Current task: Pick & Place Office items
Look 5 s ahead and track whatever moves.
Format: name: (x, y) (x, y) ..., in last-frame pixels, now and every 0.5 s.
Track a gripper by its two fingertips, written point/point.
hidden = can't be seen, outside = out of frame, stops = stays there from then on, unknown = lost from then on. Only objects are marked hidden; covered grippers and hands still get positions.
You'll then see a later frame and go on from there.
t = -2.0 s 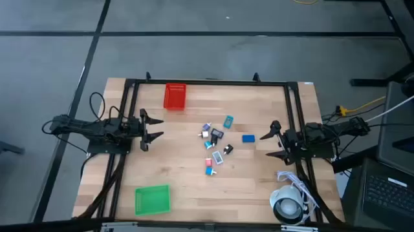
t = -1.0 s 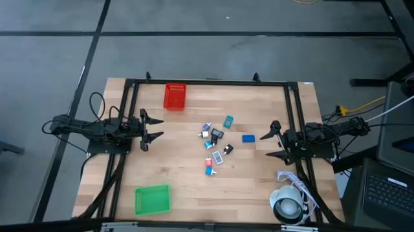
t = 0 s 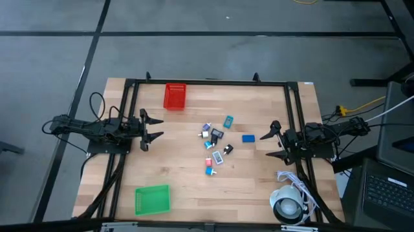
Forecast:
robot's left gripper: (164, 122)/(165, 132) (164, 122)/(165, 132) (163, 120)/(164, 130) (160, 113)/(163, 122) (156, 106)/(161, 113) (157, 107)/(161, 114) (159, 111)/(163, 119) stops
robot's right gripper: (266, 154)/(260, 139) (266, 154)/(260, 139) (266, 154)/(260, 139) (266, 154)/(260, 139) (266, 154)/(260, 139) (263, 146)/(260, 131) (265, 120)/(269, 109) (277, 102)/(287, 99) (273, 104)/(282, 98) (270, 108)/(276, 100) (270, 110)/(275, 101)

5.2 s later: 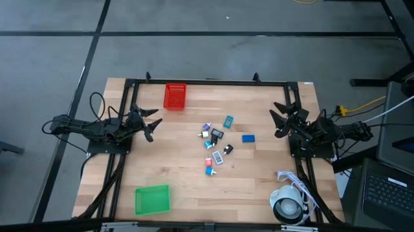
white charger plug: (204, 134) (204, 134) (204, 134) (204, 134) (204, 134) (204, 134) (204, 134) (204, 129) (204, 122) (204, 115) (183, 100)
robot's left gripper: (159, 110)/(163, 118) (164, 119)/(164, 119) (170, 123)/(170, 123) (184, 119)/(185, 125) (199, 123)/(199, 132) (203, 128)/(203, 137) (204, 129)/(204, 138) (207, 132)/(207, 140) (213, 133)/(212, 138) (207, 111)/(207, 116) (181, 88)/(183, 92)
robot's right gripper: (270, 110)/(274, 103) (270, 112)/(271, 110) (271, 112)/(271, 110) (271, 112)/(271, 110) (268, 113)/(269, 112) (268, 114)/(269, 112) (268, 114)/(268, 112) (268, 114)/(268, 112) stops

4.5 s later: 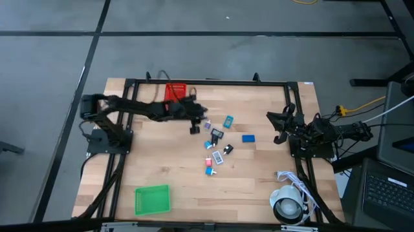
white charger plug: (204, 115) (183, 100) (174, 96) (177, 99) stops
robot's left gripper: (207, 111)/(207, 116) (181, 88)/(183, 92) (178, 93)/(180, 97) (177, 92)/(181, 99) (188, 104)/(189, 114) (200, 101)/(205, 108) (204, 113)/(212, 119) (207, 121)/(215, 125) (203, 122)/(211, 126) stops
robot's right gripper: (267, 115)/(267, 113) (265, 116)/(266, 114) (266, 116)/(267, 114) (266, 116)/(267, 114) (266, 117)/(267, 113) (266, 117)/(267, 113) (265, 121)/(265, 117) (265, 125)/(265, 120) stops

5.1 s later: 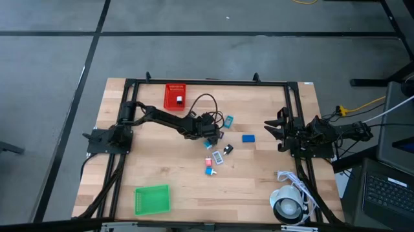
robot's left gripper: (205, 120)/(209, 123) (195, 89)/(199, 93) (177, 95)/(181, 97) (174, 91)/(181, 96) (205, 115)/(206, 125) (203, 138)/(203, 147) (206, 140)/(204, 149) (208, 142)/(205, 150) (213, 143)/(209, 151) (214, 146)/(211, 154) (212, 140)/(211, 145)

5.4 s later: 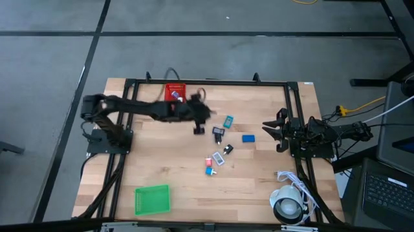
robot's left gripper: (210, 109)/(211, 115) (187, 90)/(190, 94) (180, 89)/(184, 92) (178, 87)/(185, 93) (199, 123)/(201, 132) (210, 154)/(210, 164) (212, 168)/(211, 177) (211, 169)/(210, 178) (213, 166)/(213, 172) (215, 139)/(216, 145) (192, 105)/(195, 110)

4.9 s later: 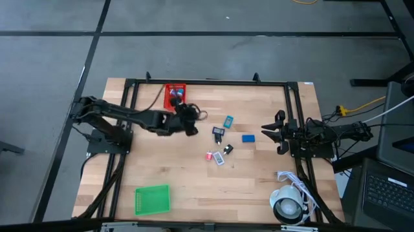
robot's left gripper: (193, 106)/(196, 111) (176, 99)/(180, 103) (171, 91)/(175, 95) (173, 94)/(176, 97) (172, 90)/(179, 97) (185, 101)/(189, 109) (198, 128)/(199, 138) (211, 127)/(218, 135) (217, 136)/(227, 141) (212, 147)/(222, 151) (203, 154)/(212, 157)
robot's right gripper: (262, 131)/(262, 127) (262, 130)/(262, 126) (262, 130)/(262, 126) (262, 130)/(262, 126) (262, 130)/(262, 126) (262, 130)/(262, 126) (262, 129)/(262, 125) (262, 129)/(262, 125) (263, 136)/(262, 132) (265, 143)/(263, 139) (265, 143)/(263, 139)

